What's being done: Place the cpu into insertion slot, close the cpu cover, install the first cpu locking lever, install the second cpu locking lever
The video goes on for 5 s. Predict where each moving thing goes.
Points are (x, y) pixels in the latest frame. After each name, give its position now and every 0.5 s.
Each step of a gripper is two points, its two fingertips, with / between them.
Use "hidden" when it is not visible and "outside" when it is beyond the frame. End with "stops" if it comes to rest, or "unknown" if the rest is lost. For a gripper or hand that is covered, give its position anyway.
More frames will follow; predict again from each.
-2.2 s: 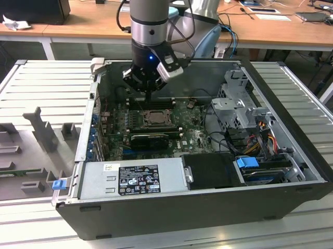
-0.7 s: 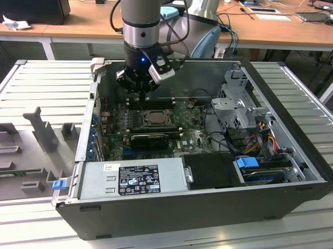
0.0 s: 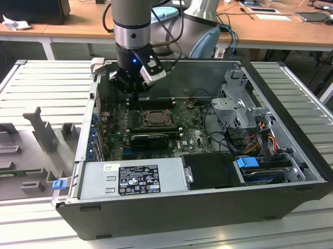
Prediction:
first metal cpu locking lever: (140, 106) (140, 106) (140, 106) (140, 106) (140, 106) (140, 106) (141, 106) (143, 105) (150, 105) (154, 106) (154, 106)
gripper: (136, 103)/(136, 103) (132, 103)/(132, 103) (130, 102)/(130, 102) (129, 101)/(129, 101) (129, 99)/(129, 99) (131, 99)/(131, 99) (135, 99)/(134, 99) (138, 99)/(138, 99) (142, 99)/(142, 99) (146, 99)/(146, 99) (151, 99)/(151, 99)

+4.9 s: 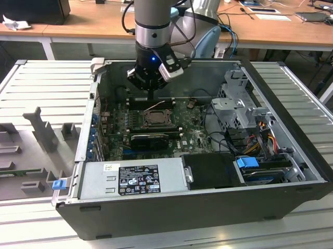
gripper: (151, 100)/(151, 100) (151, 99)/(151, 99) (151, 100)/(151, 100) (151, 102)/(151, 102) (151, 102)/(151, 102) (151, 102)/(151, 102) (152, 103)/(152, 103) (154, 103)/(154, 103) (156, 103)/(156, 103) (160, 105)/(160, 105) (161, 106)/(161, 106)

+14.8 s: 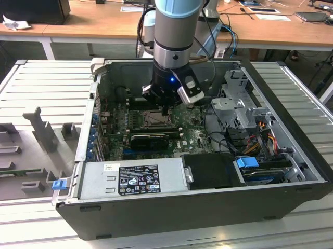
gripper: (165, 115)/(165, 115) (165, 117)/(165, 117) (165, 119)/(165, 119) (162, 121)/(162, 121) (157, 121)/(157, 121) (155, 121)/(154, 121) (154, 122)/(153, 122) (152, 123)/(152, 123) (151, 126)/(151, 126) (150, 123)/(149, 123) (148, 124)/(148, 124)

